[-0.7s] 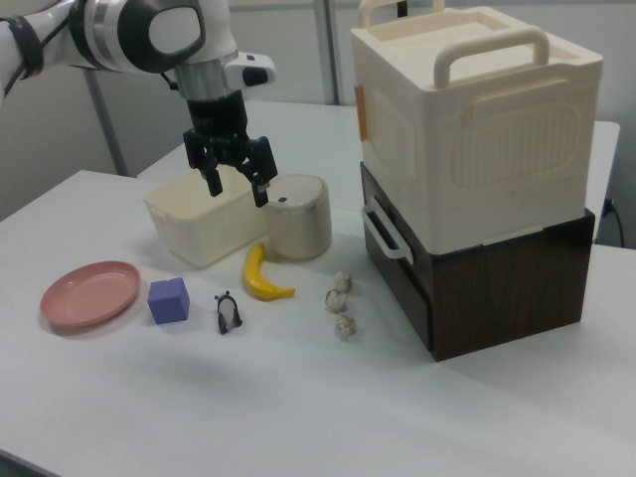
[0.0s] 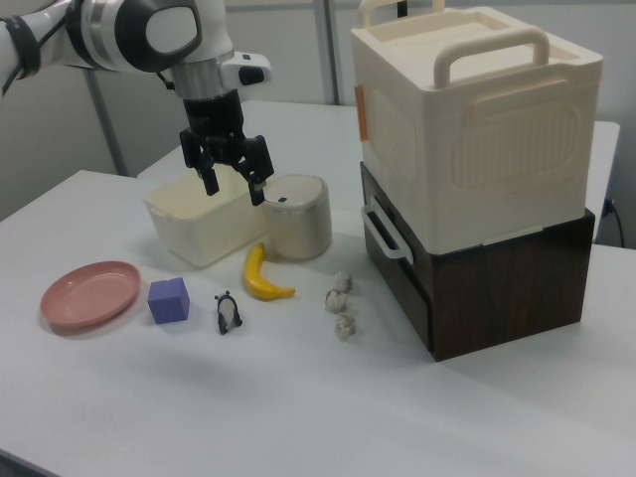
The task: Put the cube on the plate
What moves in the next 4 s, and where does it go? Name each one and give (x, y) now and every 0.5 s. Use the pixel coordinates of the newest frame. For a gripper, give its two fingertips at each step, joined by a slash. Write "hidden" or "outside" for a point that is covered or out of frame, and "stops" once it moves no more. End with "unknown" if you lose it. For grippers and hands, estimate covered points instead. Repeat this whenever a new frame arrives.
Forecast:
purple cube: (169, 301) (169, 301) (169, 301) (171, 298) (172, 296) (144, 288) (98, 277) (97, 286) (96, 290)
gripper: (258, 201)/(216, 193) (235, 218)/(190, 214) (187, 249)/(140, 251) (184, 285)/(140, 290) (187, 301)/(159, 306) (181, 278)/(154, 283) (108, 280)/(83, 283) (104, 275)/(68, 277) (144, 218)/(111, 215)

